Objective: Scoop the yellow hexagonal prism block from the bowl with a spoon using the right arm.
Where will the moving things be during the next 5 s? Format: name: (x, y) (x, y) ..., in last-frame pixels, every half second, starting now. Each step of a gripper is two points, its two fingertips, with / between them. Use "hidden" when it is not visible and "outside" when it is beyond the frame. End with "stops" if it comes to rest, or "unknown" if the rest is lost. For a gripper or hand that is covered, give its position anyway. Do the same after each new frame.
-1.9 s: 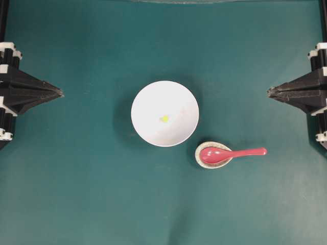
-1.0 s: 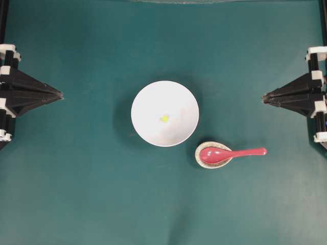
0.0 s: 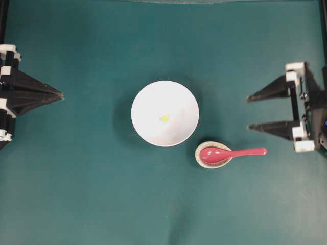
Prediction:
red spoon: (230, 154) (230, 154) (230, 154) (230, 154) (230, 154) (230, 154) (229, 155) (228, 159) (223, 150) (214, 130) (204, 109)
robot's right gripper: (254, 131)/(250, 93) (250, 165)/(243, 130) (245, 170)/(240, 138) (245, 170)/(241, 138) (245, 168)/(241, 138) (245, 167)/(241, 139) (244, 162)/(242, 144) (244, 168)/(240, 150) (244, 154)/(241, 135) (236, 124)/(236, 105) (223, 119)/(224, 100)

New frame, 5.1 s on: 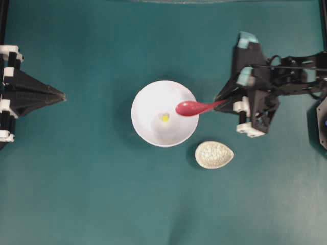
red spoon: (201, 107) (191, 115) (187, 118) (181, 118) (170, 115) (165, 112) (160, 110) (162, 107) (173, 107) (184, 107) (202, 108)
yellow hexagonal block: (165, 118) (165, 118) (165, 118) (161, 117) (153, 111) (151, 106) (156, 106) (168, 120) stops
robot's right gripper: (220, 117)/(221, 99) (209, 120)/(210, 103) (205, 123)/(206, 106) (199, 123)/(200, 107) (186, 121)/(188, 104) (180, 118)/(181, 101) (174, 115)/(176, 98) (174, 110)/(176, 92) (176, 108)/(178, 90) (197, 111)/(198, 92) (220, 113)/(220, 93)

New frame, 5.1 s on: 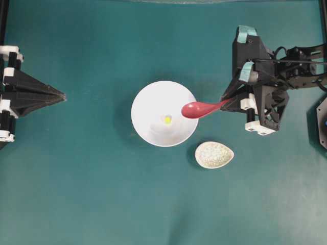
red spoon: (206, 109) (206, 111) (201, 116) (197, 118) (193, 118) (190, 118) (186, 119) (178, 117) (171, 115) (165, 114) (160, 114)
yellow hexagonal block: (168, 120) (168, 120) (168, 120) (168, 120) (168, 120) (168, 120) (168, 120) (163, 118) (155, 116) (149, 113) (146, 111)
robot's right gripper: (223, 113)/(223, 93) (224, 117)/(225, 99) (219, 121)/(220, 103) (215, 122)/(217, 104) (210, 119)/(212, 101) (206, 119)/(209, 102) (199, 120)/(201, 103) (191, 120)/(194, 103) (182, 118)/(185, 101) (175, 118)/(178, 101) (169, 117)/(171, 100)

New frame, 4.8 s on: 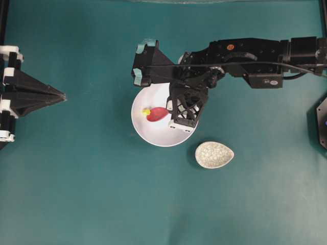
red spoon: (161, 113) (157, 114) (156, 113) (157, 110) (158, 106) (158, 104) (158, 102) (158, 102) (157, 101) (158, 98) (158, 95)
yellow hexagonal block: (147, 112) (144, 111) (142, 109) (142, 106) (142, 103) (141, 101) (140, 99) (141, 100) (140, 100) (139, 97) (138, 94)
robot's right gripper: (171, 117)/(174, 100) (164, 116)/(167, 99) (167, 116)/(170, 99) (170, 115)/(173, 99) (169, 111)/(172, 94) (170, 108)/(173, 90) (169, 107)/(172, 90) (168, 107)/(171, 89) (168, 106)/(171, 89) (170, 109)/(173, 91) (171, 103)/(173, 84)

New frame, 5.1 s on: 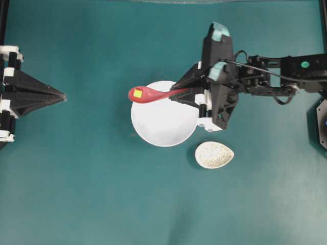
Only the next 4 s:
red spoon: (158, 94) (177, 92) (187, 92) (187, 92) (187, 92) (187, 92) (187, 92) (186, 91) (185, 90)
yellow hexagonal block: (138, 93) (153, 91) (163, 91) (163, 91) (163, 91) (163, 91) (163, 91) (162, 90) (160, 89)
robot's right gripper: (172, 103)/(175, 83) (192, 102)/(193, 81) (202, 102)/(203, 81) (202, 102)/(203, 81) (202, 102)/(203, 81) (202, 102)/(203, 81) (202, 102)/(203, 81) (202, 102)/(203, 81) (200, 100)/(201, 78)

